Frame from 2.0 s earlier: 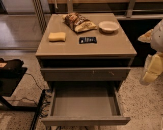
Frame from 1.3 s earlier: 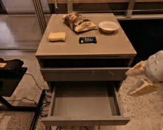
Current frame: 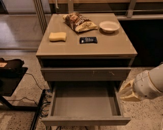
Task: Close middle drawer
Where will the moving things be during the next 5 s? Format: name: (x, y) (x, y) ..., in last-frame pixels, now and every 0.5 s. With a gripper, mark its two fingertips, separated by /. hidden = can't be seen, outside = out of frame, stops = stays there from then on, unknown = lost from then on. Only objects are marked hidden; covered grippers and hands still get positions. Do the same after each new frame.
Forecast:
robot gripper: (119, 93)/(120, 98) (117, 97)/(118, 101) (116, 100)/(116, 103) (114, 105)/(114, 107) (110, 113)/(111, 115) (107, 122)/(108, 124) (106, 126)/(106, 128) (105, 128)/(106, 129) (105, 128)/(106, 129) (104, 126)/(105, 129) (106, 117)/(105, 127)

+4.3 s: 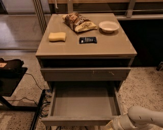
gray wooden drawer: (85, 104) (85, 103) (85, 98) (85, 97) (85, 95) (85, 95) (85, 95) (85, 92) (85, 90) stops
robot gripper: (105, 127)/(106, 129) (105, 121)/(105, 129) (107, 111)/(105, 124) (106, 110)/(105, 114) (106, 109)/(107, 111) (106, 109)/(106, 111) (105, 109)/(105, 111) (104, 104)/(101, 111) (104, 98)/(101, 106) (103, 99)/(101, 103) (104, 96)/(100, 107)

